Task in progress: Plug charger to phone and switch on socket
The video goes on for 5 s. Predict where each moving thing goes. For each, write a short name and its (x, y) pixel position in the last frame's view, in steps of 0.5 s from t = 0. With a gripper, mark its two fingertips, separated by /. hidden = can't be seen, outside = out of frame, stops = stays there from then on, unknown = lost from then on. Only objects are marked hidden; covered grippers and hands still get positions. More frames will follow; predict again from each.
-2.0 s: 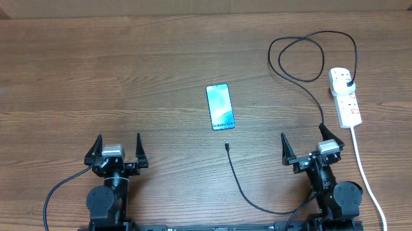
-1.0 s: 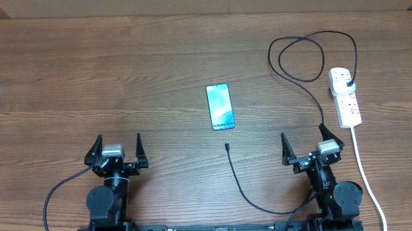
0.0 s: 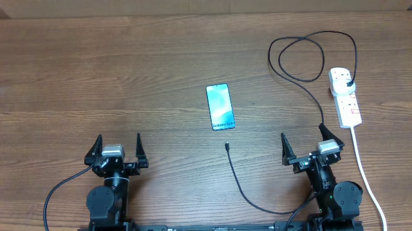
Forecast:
robot's left gripper: (102, 137)/(138, 135) (102, 137)/(138, 135) (102, 137)/(138, 135) (102, 137)/(138, 135) (102, 137)/(138, 135) (96, 126)/(139, 132) (50, 134)/(107, 143) (80, 60)/(128, 68) (140, 73)/(155, 66) (178, 89)/(194, 83) (208, 86)/(239, 85)
robot's right gripper: (284, 134)/(319, 125) (284, 134)/(319, 125) (284, 134)/(319, 125) (284, 134)/(319, 125) (282, 135)/(316, 124) (285, 132)/(321, 120) (300, 132)/(346, 119) (315, 114)/(367, 98) (298, 65)/(339, 54) (272, 87)/(291, 89) (294, 76)/(326, 89)

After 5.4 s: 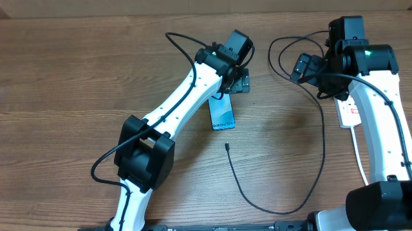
blue-screen Galaxy phone: (220, 107) (220, 107) (220, 107) (220, 107) (220, 107) (220, 107) (220, 107) (203, 107) (179, 107) (185, 110) (194, 113)
robot's left gripper: (209, 87)/(240, 84) (206, 102)/(235, 98) (205, 108)/(230, 105) (187, 109)/(210, 104) (187, 96)/(214, 87) (215, 106)/(243, 101) (208, 110)/(236, 108) (195, 109)/(219, 105) (158, 109)/(184, 102) (176, 105)/(203, 102) (183, 109)/(211, 111)
robot's right gripper: (295, 76)/(327, 89) (295, 76)/(326, 89) (294, 76)/(326, 89) (287, 75)/(317, 89) (289, 75)/(320, 89) (290, 75)/(320, 89) (290, 75)/(320, 89) (281, 80)/(312, 93) (253, 93)/(284, 100) (245, 105)/(276, 110) (245, 105)/(276, 111)

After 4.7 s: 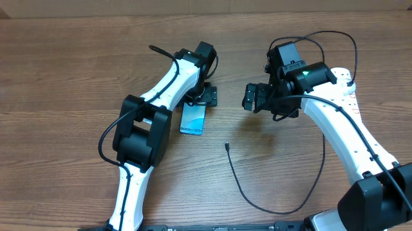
blue-screen Galaxy phone: (194, 112) (194, 113) (196, 114) (209, 118) (217, 121) (219, 121) (222, 91) (221, 86) (219, 84) (210, 84) (194, 90)
robot's left gripper: (184, 107)/(210, 106) (183, 111)/(209, 114) (187, 112)/(208, 113) (207, 121)/(226, 117) (214, 122)/(231, 117) (216, 121)/(235, 114) (230, 99)/(232, 93) (232, 87)/(233, 82) (231, 80)/(232, 77) (224, 75)/(224, 75) (199, 86)/(200, 86)
robot's right gripper: (245, 105)/(276, 110) (246, 107)/(277, 112) (229, 115)/(254, 122) (206, 124)/(228, 130) (213, 130)/(222, 132) (219, 128)/(219, 128) (223, 103)/(223, 103) (221, 100)/(221, 100) (218, 98)/(218, 98) (218, 90)/(221, 92) (236, 142)/(244, 143)

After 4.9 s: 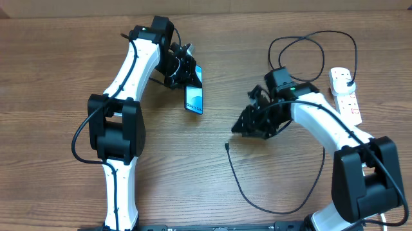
blue-screen Galaxy phone: (194, 89) (195, 91) (194, 92) (194, 92) (194, 92) (203, 82) (209, 65) (193, 59) (192, 80) (194, 77) (200, 74)
black charger cable plug: (227, 146) hidden hidden hidden hidden hidden (228, 113) (228, 114) (224, 116) (219, 115) (218, 112)
robot's left gripper: (200, 86)/(201, 86) (201, 88)/(201, 87) (201, 88)/(201, 88) (201, 88)/(201, 88) (201, 88)/(201, 88) (208, 81)/(209, 80) (227, 65)/(227, 65) (204, 50)/(204, 50) (194, 66)/(194, 66) (203, 60)/(203, 60) (212, 63)/(212, 63)
robot's right gripper: (234, 132)/(242, 134) (234, 157)/(242, 155) (251, 137)/(267, 139) (251, 135)/(260, 137) (252, 132)/(255, 133) (258, 136)/(258, 136) (231, 117)/(231, 117) (229, 121)/(229, 121) (226, 127)/(226, 127) (219, 119)/(219, 119) (219, 116)/(219, 116)

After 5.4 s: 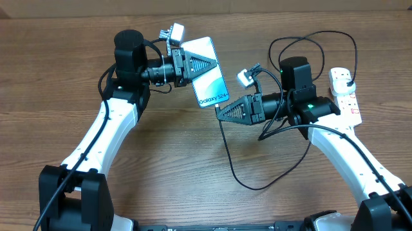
blue-screen Galaxy phone: (205, 73) (206, 73) (207, 73) (206, 73) (205, 71) (208, 76) (210, 81) (207, 78) (207, 78) (206, 76) (204, 73)
black charger cable plug: (218, 110) (218, 110) (218, 110) (216, 111) (215, 110) (216, 115) (216, 119) (214, 117) (214, 116) (214, 114) (212, 111)
robot's left gripper: (215, 64)/(215, 64) (215, 64)/(215, 63) (217, 64)/(217, 63) (218, 68)/(218, 68) (216, 64)/(216, 64) (216, 63)/(216, 63) (222, 74)/(222, 73) (218, 70)/(218, 70) (218, 69)/(218, 69) (217, 69)/(217, 68) (215, 66)/(215, 66)
robot's right gripper: (219, 116)/(219, 116) (219, 116)/(219, 116) (219, 116)/(219, 116) (217, 118)/(217, 118) (216, 110)/(216, 110) (215, 109)/(216, 109) (217, 109)/(217, 108) (217, 120)/(218, 119) (216, 118)/(217, 117) (212, 121)/(212, 121) (210, 116)/(210, 116)

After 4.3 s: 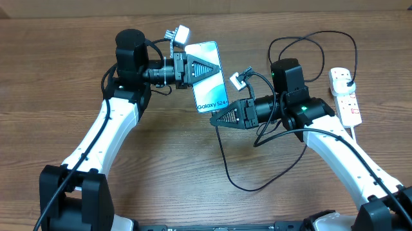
blue-screen Galaxy phone: (207, 77) (205, 74) (203, 72) (206, 79) (211, 88) (214, 89) (223, 98) (224, 106) (218, 110) (215, 111) (214, 111)
black charger cable plug: (214, 116) (213, 113) (212, 111) (212, 118) (213, 128) (214, 127) (218, 130) (219, 134) (213, 136) stops
robot's left gripper: (218, 69)/(218, 69) (215, 66)/(215, 66) (215, 65)/(215, 65) (217, 72)/(217, 71) (223, 81)/(223, 81) (219, 81)/(222, 74) (182, 62)/(186, 51) (180, 58)/(184, 47) stops
robot's right gripper: (212, 121)/(212, 121) (210, 117)/(210, 117) (209, 115)/(209, 115) (208, 111)/(209, 110) (208, 106)/(209, 105) (209, 103)/(209, 103) (221, 109)/(221, 109) (223, 119)/(223, 119) (212, 121)/(213, 121) (202, 113)/(220, 120) (200, 108)/(222, 119)

